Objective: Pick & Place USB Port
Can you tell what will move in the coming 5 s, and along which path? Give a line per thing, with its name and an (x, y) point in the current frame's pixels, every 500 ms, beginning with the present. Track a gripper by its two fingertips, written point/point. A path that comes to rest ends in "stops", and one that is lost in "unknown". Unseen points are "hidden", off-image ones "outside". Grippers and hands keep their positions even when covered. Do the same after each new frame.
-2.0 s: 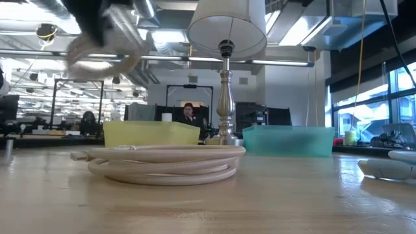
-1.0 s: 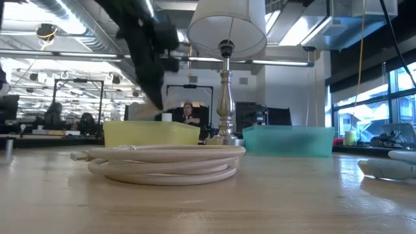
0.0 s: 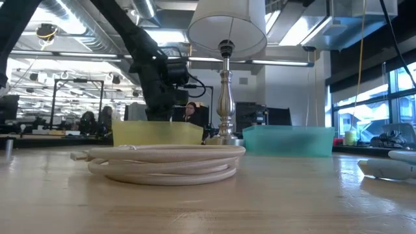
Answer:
coiled pink braided cable: (162, 165) (162, 165) (162, 165) (162, 165) (162, 165) (162, 165) (162, 165) (162, 165) (163, 166) (165, 168) (148, 110)
robot's left gripper: (169, 142)/(169, 141) (167, 141)/(168, 141) (159, 118)/(160, 117) (101, 81)/(103, 73) outside outside (159, 107)/(153, 92) (164, 124)/(158, 119) (171, 128)/(167, 121) (168, 163)/(162, 156) (174, 142)/(173, 140)
robot's right gripper: outside/(305, 7) outside/(305, 7) outside/(305, 7) outside/(305, 7) outside outside stops

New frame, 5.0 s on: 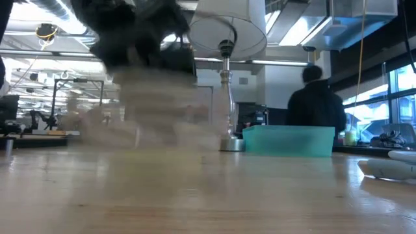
coiled pink braided cable: (148, 110) (129, 46) (129, 71) (143, 102) (157, 122) (161, 129) (162, 128) hidden hidden hidden hidden
robot's left gripper: (174, 142)/(173, 140) (160, 14)/(159, 11) (128, 70)/(128, 69) (148, 96)/(148, 96) (159, 123)/(159, 123) (166, 132)/(166, 131) (165, 129)/(169, 128) (150, 91)/(153, 89) outside outside outside

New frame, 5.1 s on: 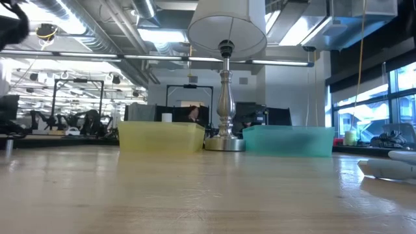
coiled white cable: (394, 166) (394, 166) (393, 165) (382, 146) hidden hidden hidden hidden hidden hidden hidden
robot's right gripper: outside outside outside outside (389, 12)/(389, 12) outside outside outside outside outside outside

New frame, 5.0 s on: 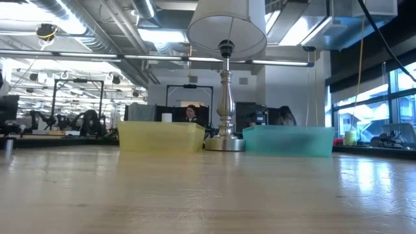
robot's left gripper: outside outside outside (154, 51)/(154, 49) (174, 98)/(174, 98) (178, 133)/(178, 133) (179, 134)/(182, 133) (172, 105)/(176, 102) outside outside outside

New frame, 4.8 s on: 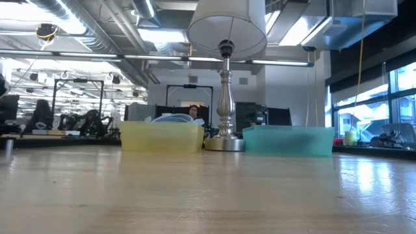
robot's left gripper: outside outside outside outside (132, 5)/(128, 1) (128, 79)/(126, 77) (116, 114)/(114, 112) (107, 143)/(106, 143) (109, 143)/(108, 143) (122, 96)/(121, 95) (111, 39)/(108, 37)
robot's right gripper: outside outside outside outside outside (303, 48)/(300, 52) (320, 105)/(318, 108) (337, 139)/(334, 139) (337, 139)/(334, 139) (329, 101)/(326, 102) (333, 39)/(329, 44)

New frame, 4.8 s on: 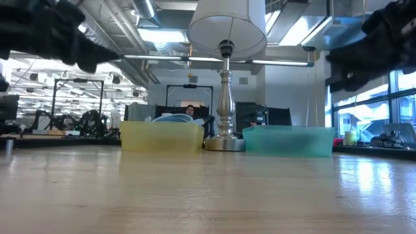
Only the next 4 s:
robot's left gripper: (119, 59)/(117, 58) (102, 19)/(99, 17) (95, 17)/(91, 14) (100, 21)/(96, 19) stops
robot's right gripper: (329, 57)/(326, 61) (339, 21)/(335, 26) (343, 14)/(339, 19) (327, 52)/(325, 55) (322, 56)/(321, 59) stops

